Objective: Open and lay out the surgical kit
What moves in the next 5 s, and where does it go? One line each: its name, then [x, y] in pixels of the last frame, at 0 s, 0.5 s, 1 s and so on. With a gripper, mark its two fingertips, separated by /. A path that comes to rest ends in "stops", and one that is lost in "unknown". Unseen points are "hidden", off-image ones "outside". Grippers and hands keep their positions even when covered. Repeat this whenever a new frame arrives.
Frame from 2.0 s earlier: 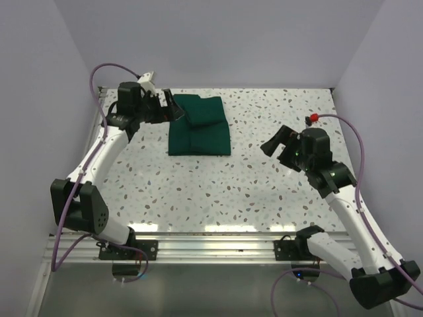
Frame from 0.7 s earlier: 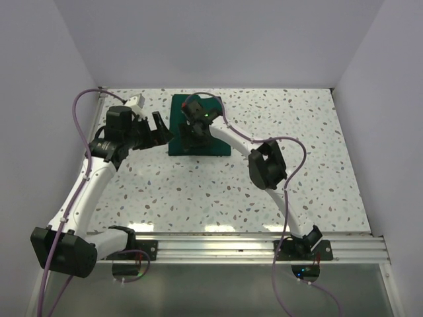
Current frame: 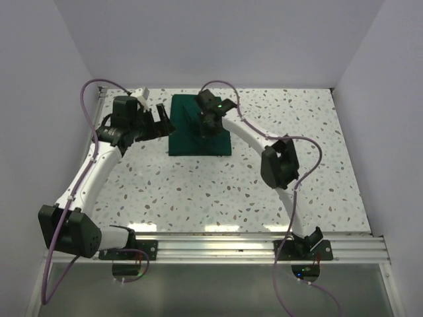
green surgical cloth: [200, 126] [221, 124] [225, 129] [221, 129] [216, 128] [207, 128] [207, 128] [207, 128] [207, 129] [207, 129] [204, 147]
robot's left gripper: [154, 133]/[174, 129] [185, 130]/[205, 131] [195, 144]/[211, 148] [200, 143]/[200, 143] [135, 135]/[157, 129] [138, 148]/[160, 142] [135, 144]/[157, 138] [135, 151]/[157, 146] [130, 154]/[150, 142] [125, 151]/[145, 138] [119, 162]/[139, 149]
robot's right gripper: [208, 137]/[208, 137] [266, 139]/[281, 143] [281, 144]/[302, 150] [280, 137]/[301, 143] [259, 100]/[278, 108] [264, 106]/[281, 115] [265, 107]/[277, 114] [273, 111]/[273, 111] [271, 114]/[271, 114] [230, 139]/[230, 139] [268, 206]/[269, 206]

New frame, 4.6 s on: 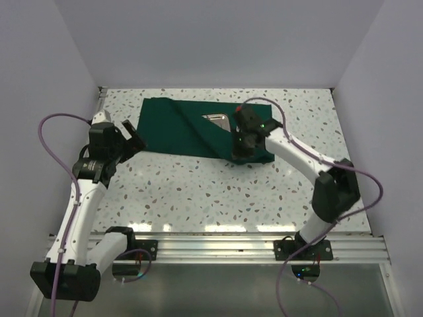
green surgical cloth: [207, 129] [203, 151] [201, 168] stops
steel scissors: hidden hidden [221, 133] [221, 133] [221, 133] [221, 133] [221, 132] [227, 127] [230, 155] stops
robot's left gripper: [123, 153]/[144, 140] [119, 164]/[140, 150] [126, 162]/[147, 151] [130, 151]/[150, 143] [131, 148]/[151, 141] [131, 148]/[151, 142] [131, 148]/[151, 143] [135, 135]/[155, 130] [175, 124]/[193, 123] [180, 125]/[198, 124] [170, 126]/[190, 125]
robot's right gripper: [234, 158]/[234, 158] [263, 209]/[281, 212] [244, 173]/[269, 173] [211, 131]/[226, 128] [212, 130]/[223, 128] [216, 136]/[224, 134] [219, 133]/[219, 133] [226, 123]/[226, 123] [248, 167]/[248, 167] [232, 163]/[248, 163] [224, 154]/[233, 153]

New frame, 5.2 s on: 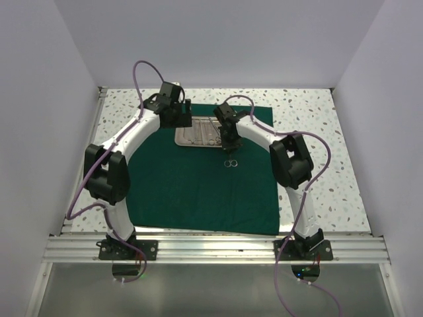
steel scissors: [230, 154] [241, 165] [247, 187] [249, 199] stops
ring-handled steel forceps: [218, 130] [218, 130] [218, 130] [218, 130] [218, 130] [213, 131] [209, 132] [209, 135] [219, 160] [232, 179] [249, 192]
steel scissors: [213, 134] [213, 134] [213, 134] [213, 134] [213, 134] [209, 135] [206, 135] stops
robot's left gripper: [168, 126]/[188, 125] [178, 114]/[198, 113] [199, 120]/[218, 120] [211, 124]/[226, 123] [212, 126]/[220, 126] [212, 127]/[212, 127] [207, 128]/[207, 128] [207, 122]/[207, 122] [213, 139]/[213, 139] [238, 179]/[238, 179] [237, 167]/[260, 169]
robot's right gripper: [229, 152]/[230, 152] [239, 158]/[239, 158] [241, 187]/[260, 187] [247, 184]/[268, 184] [250, 185]/[270, 184] [249, 184]/[268, 183] [249, 183]/[267, 182] [248, 182]/[267, 181] [255, 175]/[279, 176] [276, 172]/[302, 180] [279, 180]/[305, 184]

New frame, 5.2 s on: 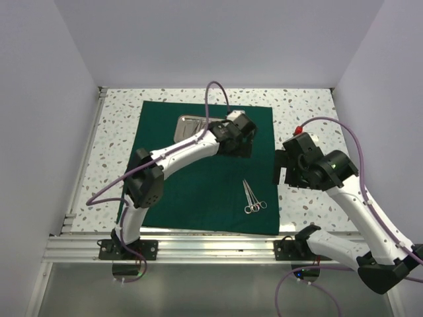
robot's left gripper: [222, 152]/[244, 153] [203, 117]/[217, 118] [204, 127]/[215, 129] [206, 131]/[210, 131] [210, 131]/[210, 131] [212, 130]/[215, 130] [205, 140]/[213, 140] [207, 137]/[214, 137] [208, 143]/[214, 143] stops
robot's right gripper: [276, 180]/[303, 184] [268, 172]/[294, 175] [266, 169]/[292, 172] [266, 168]/[292, 171] stops

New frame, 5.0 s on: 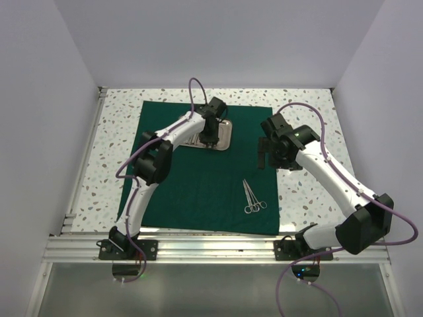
steel scissors: [211, 137] [211, 137] [213, 138] [223, 147] hidden [225, 172] [225, 172] [219, 172] [219, 174] [233, 189] [253, 203]
robot's left gripper: [208, 144]/[213, 144] [211, 145]/[211, 145] [217, 147]/[217, 147] [225, 146]/[225, 146] [247, 196]/[247, 196] [227, 170]/[239, 169] [215, 166]/[224, 165] [220, 167]/[220, 167] [220, 169]/[220, 169] [235, 183]/[235, 183] [249, 193]/[256, 193]
robot's right gripper: [265, 168]/[290, 169] [266, 171]/[291, 172] [265, 171]/[291, 173] [267, 173]/[292, 175] [272, 177]/[297, 178] [274, 182]/[299, 183] [277, 180]/[303, 181] [276, 181]/[302, 182] [273, 179]/[299, 180] [271, 176]/[297, 178] [280, 184]/[306, 187]

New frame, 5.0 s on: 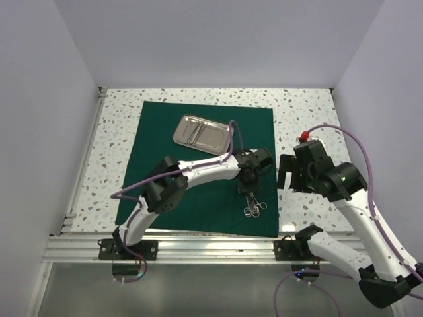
robot's left gripper: [249, 194]/[256, 194] [216, 146]/[222, 146] [183, 127]/[188, 126] [174, 132]/[179, 132] [175, 136]/[175, 136] [174, 137]/[174, 137] [179, 120]/[184, 120] [187, 128]/[193, 128] [190, 129]/[191, 129] [192, 128]/[193, 128] [201, 144]/[202, 144]
robot's right gripper: [279, 183]/[305, 186] [277, 180]/[303, 184] [272, 168]/[298, 173] [272, 169]/[298, 174] [272, 170]/[298, 173] stops

